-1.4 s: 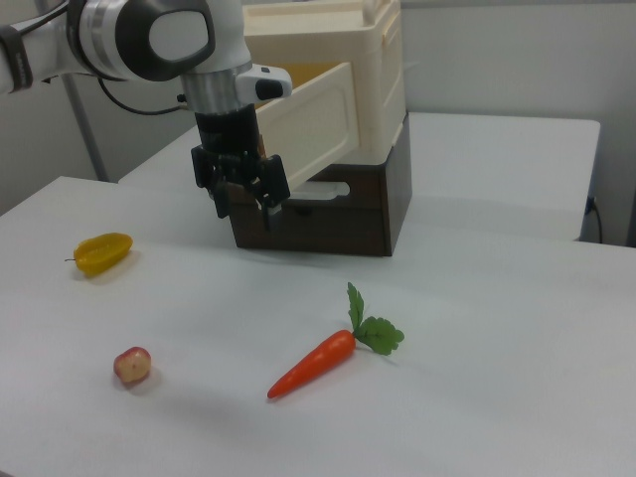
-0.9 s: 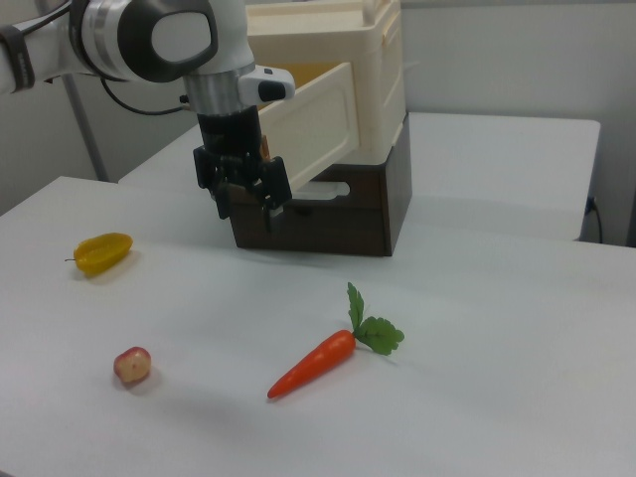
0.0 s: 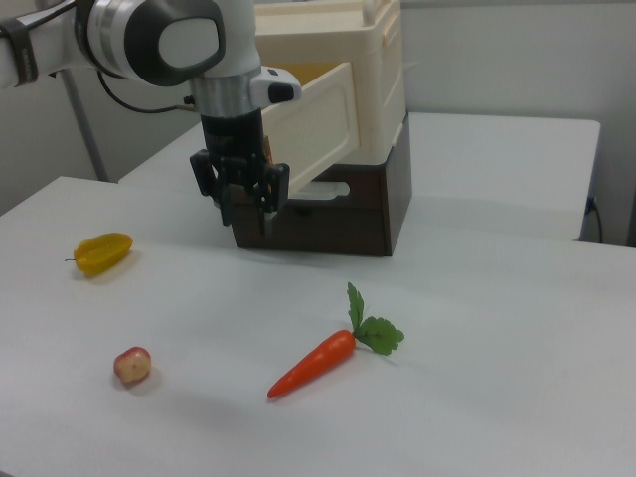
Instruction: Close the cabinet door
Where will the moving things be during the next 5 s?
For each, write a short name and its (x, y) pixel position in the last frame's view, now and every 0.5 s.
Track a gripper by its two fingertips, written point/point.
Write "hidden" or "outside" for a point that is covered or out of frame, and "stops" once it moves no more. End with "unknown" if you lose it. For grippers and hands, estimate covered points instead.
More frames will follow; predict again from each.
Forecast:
cream cabinet door: (308, 134) (308, 134) (308, 134) (308, 134) (304, 131) (296, 125) (287, 119) (285, 114) (287, 109) stops
gripper: (269, 231)/(230, 222) (260, 232)/(260, 232) (299, 220)/(299, 220) (318, 182)/(317, 182) (315, 160)/(315, 160) (280, 144)/(280, 145) (241, 127)/(241, 127) (226, 115)/(225, 115) (232, 102)/(232, 102) (233, 99)/(233, 99) (229, 152)/(229, 152)

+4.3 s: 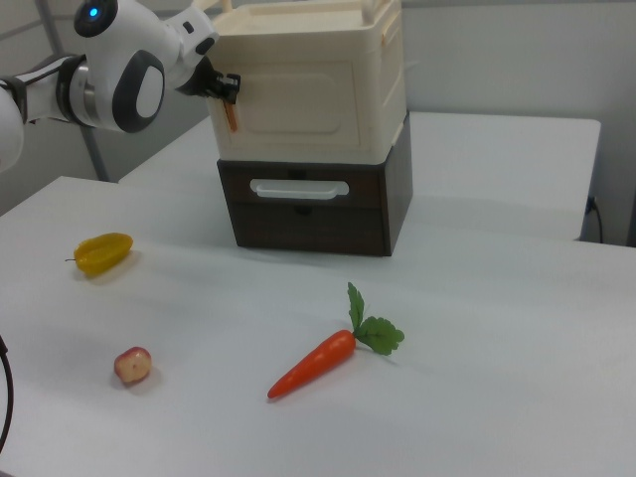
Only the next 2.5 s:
gripper: (233, 99)/(233, 99) (234, 119)/(234, 119) (224, 179)/(224, 179) (235, 195)/(231, 194) (250, 222)/(215, 210) (255, 232)/(217, 218)

